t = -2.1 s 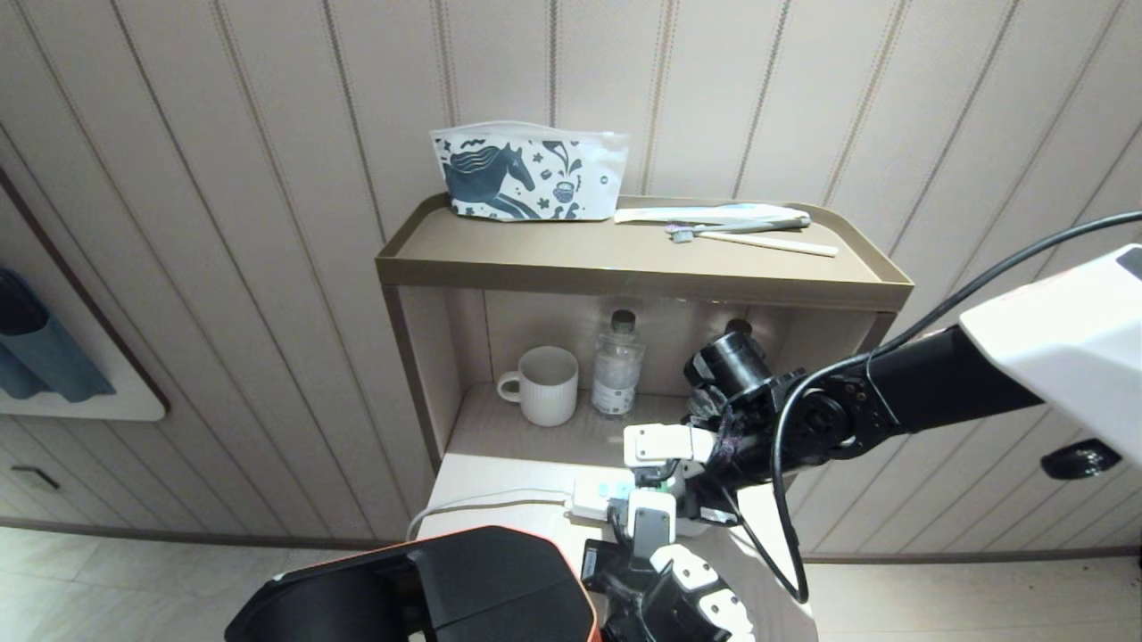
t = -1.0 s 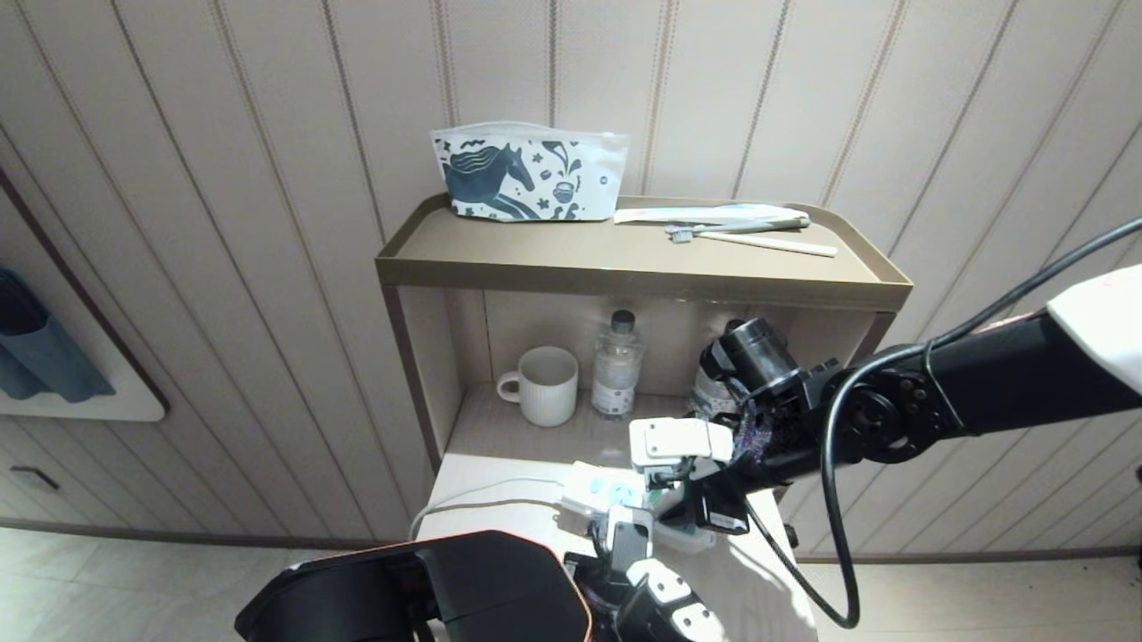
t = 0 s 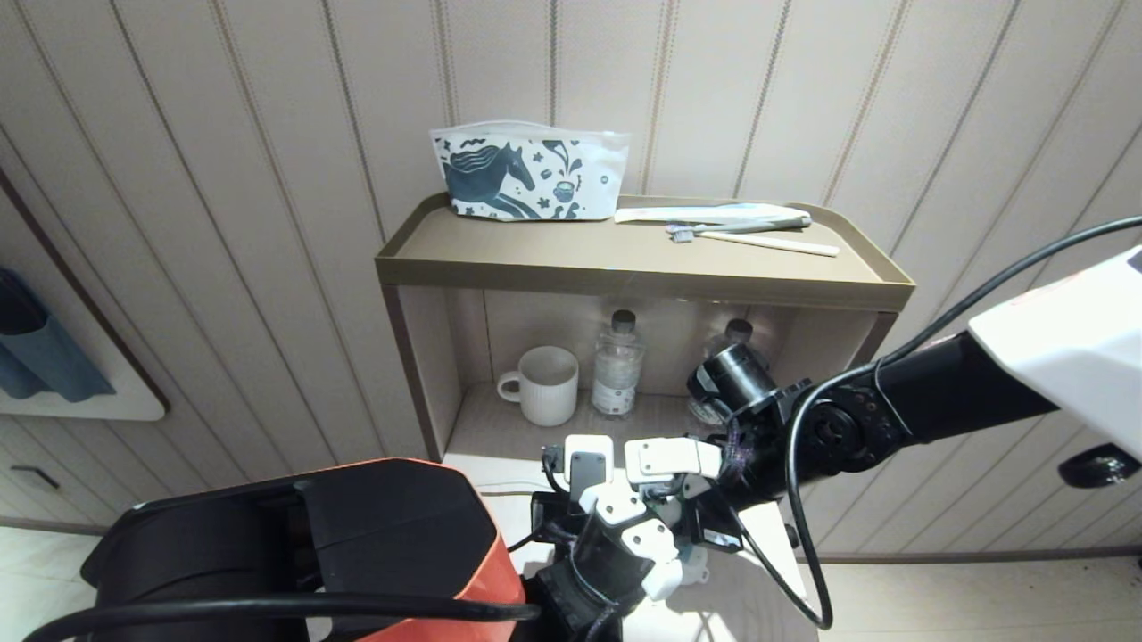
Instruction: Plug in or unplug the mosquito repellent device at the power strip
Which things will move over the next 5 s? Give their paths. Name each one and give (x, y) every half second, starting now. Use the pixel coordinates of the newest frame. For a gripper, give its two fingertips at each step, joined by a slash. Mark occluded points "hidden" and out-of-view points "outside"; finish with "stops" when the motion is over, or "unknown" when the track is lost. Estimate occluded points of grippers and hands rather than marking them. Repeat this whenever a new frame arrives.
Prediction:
green and white mosquito repellent device: (673, 506) (677, 508) (681, 509) (682, 507) (680, 514) (674, 509) (674, 501) (674, 503) (662, 500) (647, 496) (633, 478)
white power strip with blue sockets: (642, 533) (648, 535) (653, 537) (654, 536) (649, 539) (642, 533) (641, 525) (640, 526) (629, 522) hidden (578, 506)
robot's left gripper: (592, 470)/(594, 470) (625, 495)/(626, 495) (646, 528)/(648, 528) (610, 493)/(612, 493) (563, 465)/(565, 465) (592, 475)/(594, 475) (603, 489)/(605, 490) (603, 495)/(604, 495) (607, 512)/(609, 512) (610, 517)/(612, 518) (613, 523)/(615, 524)
robot's right gripper: (660, 546)/(654, 498) (658, 547)/(652, 499) (662, 548)/(656, 500) (661, 546)/(656, 498) (663, 547)/(657, 499) (659, 545)/(654, 497) (652, 540)/(648, 491) (643, 539)/(641, 491) (622, 537)/(620, 487) (601, 533)/(600, 484) (589, 503)/(590, 458)

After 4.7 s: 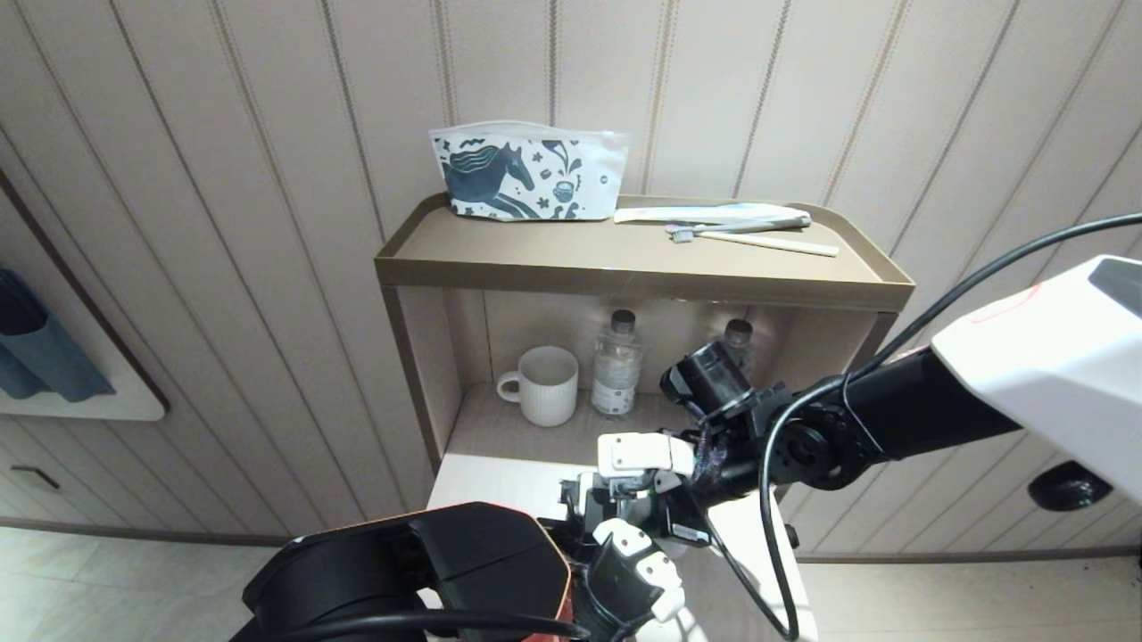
green and white mosquito repellent device: (642, 494) (629, 471) (644, 457) (686, 465) (732, 476) (772, 487) (786, 494) stops
robot's left gripper: (610, 521)/(611, 522) (611, 522)/(613, 523) (602, 510)/(603, 510) (561, 470)/(563, 470) (336, 427)/(339, 426) (2, 304)/(6, 304) outside outside outside outside outside
robot's right gripper: (597, 531)/(596, 482) (591, 498)/(593, 453) (614, 479)/(618, 436) (647, 475)/(653, 431) (696, 487)/(701, 439) (727, 509)/(733, 456) stops

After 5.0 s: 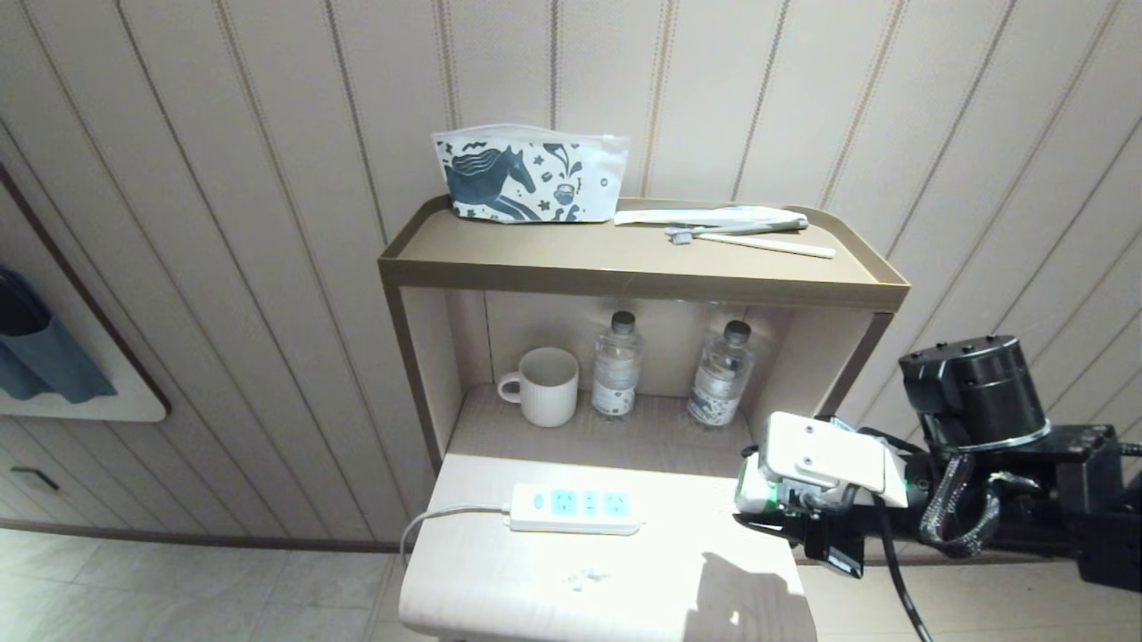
green and white mosquito repellent device: (782, 498) (785, 499) (790, 456) (797, 421) (801, 416) (800, 417) (801, 421) (802, 422) (808, 411) (815, 401) (823, 391)
robot's right gripper: (731, 514)/(738, 459) (733, 516)/(740, 461) (730, 477)/(745, 425) (738, 413)/(772, 376) (737, 411)/(771, 373) (735, 414)/(769, 376) (735, 418)/(769, 379) (734, 420)/(768, 381) (732, 421)/(766, 383) (756, 415)/(797, 381) (757, 374)/(807, 354)

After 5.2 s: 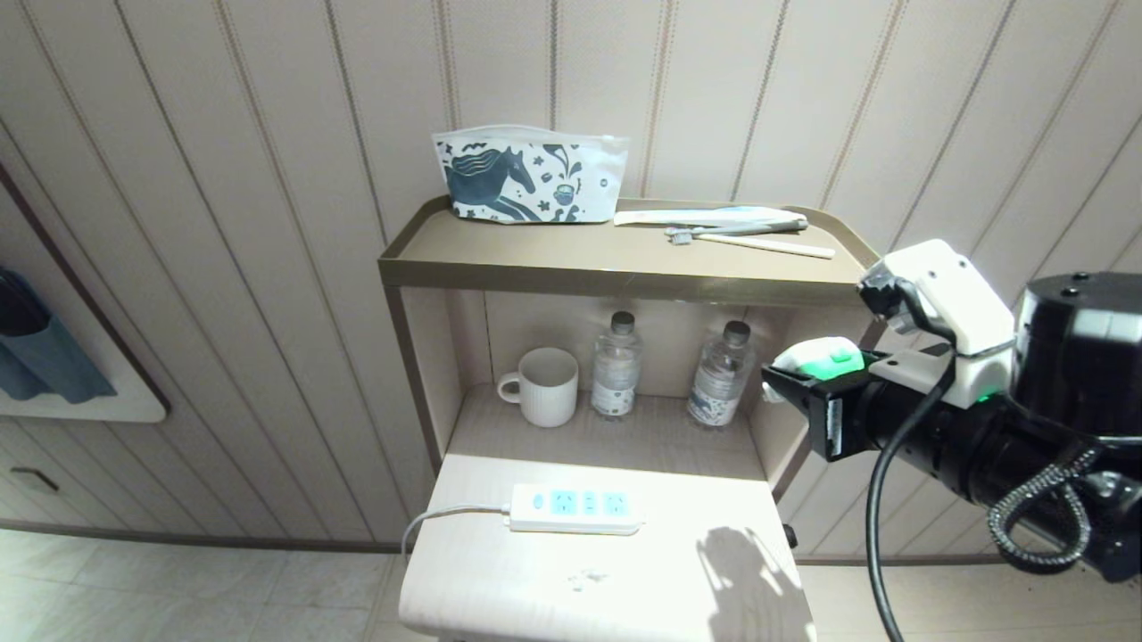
green and white mosquito repellent device: (826, 387) (828, 400) (824, 407) (829, 405) (835, 399) (841, 392) (848, 385) (805, 392) (784, 388) (773, 378) (765, 372)
white power strip with blue sockets: (576, 508) (576, 508) (576, 508) (576, 487) (578, 464) (580, 440) (582, 416) stops
robot's right gripper: (762, 368)/(815, 350) (767, 381)/(819, 363) (765, 387)/(817, 369) (767, 387)/(819, 369) (777, 377)/(830, 359) (778, 375)/(832, 356) (783, 361)/(842, 347) (758, 354)/(818, 349) (726, 373)/(779, 365) (715, 322)/(766, 314) (715, 345)/(762, 339)

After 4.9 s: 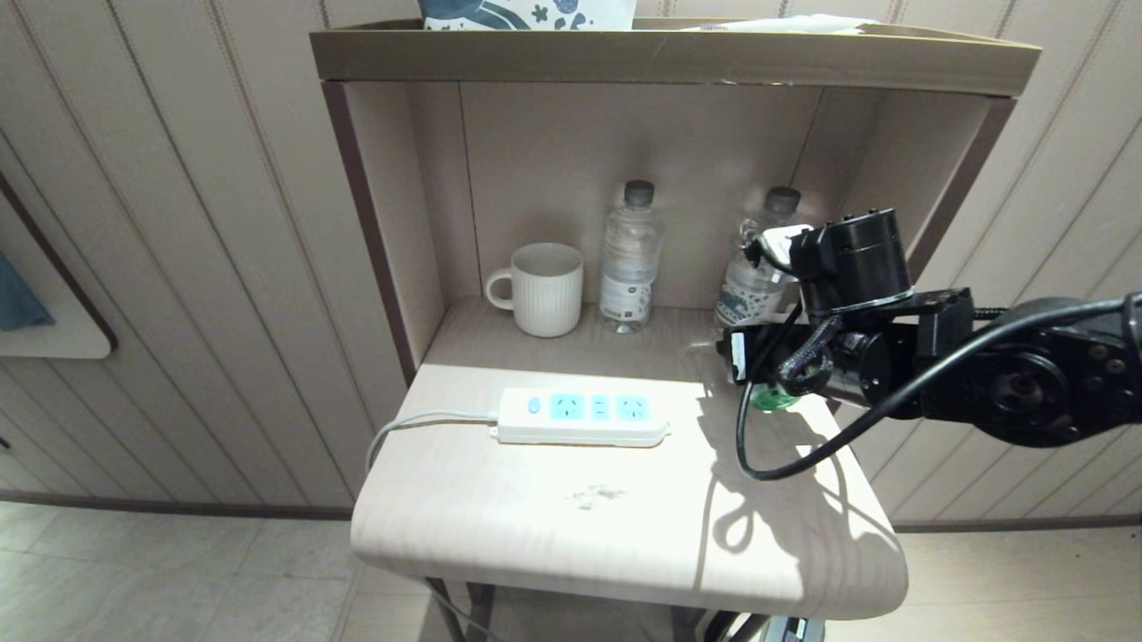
green and white mosquito repellent device: (765, 371) (763, 374) (760, 376) (758, 379) (758, 381) (758, 385) (758, 390) stops
robot's right gripper: (717, 340)/(764, 334) (711, 342)/(757, 337) (716, 354)/(763, 348) (712, 358)/(758, 352) (713, 366)/(759, 360) (714, 373)/(760, 367) stops

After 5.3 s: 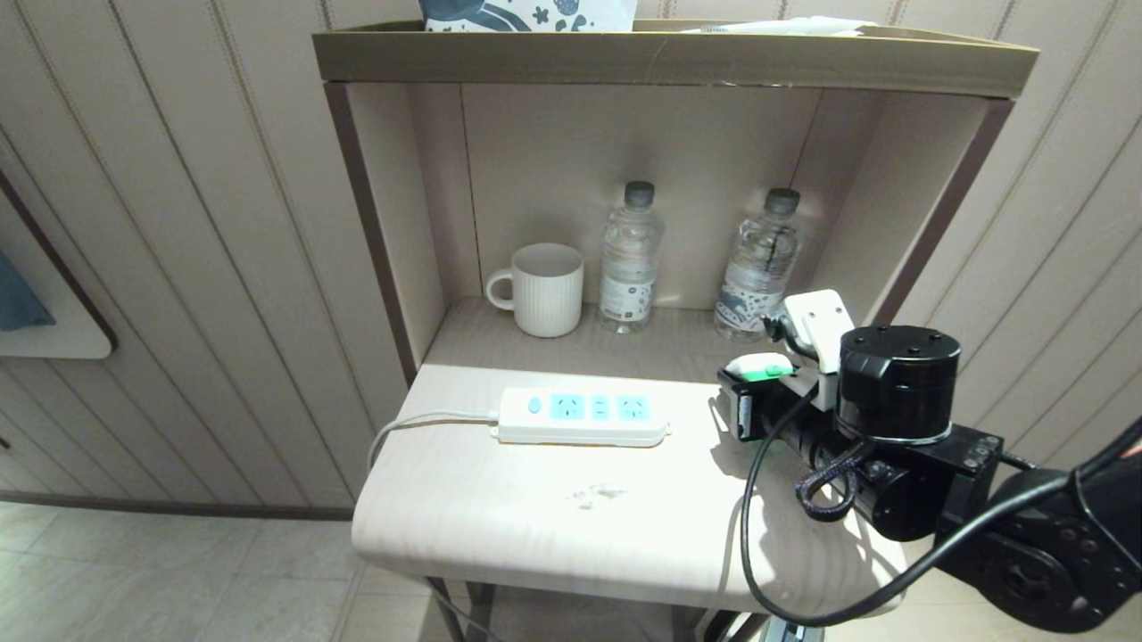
robot's right gripper: (720, 376)/(766, 369) (717, 378)/(772, 369) (706, 377)/(784, 364) (715, 358)/(810, 343) (866, 337)/(937, 325) outside outside outside outside outside outside

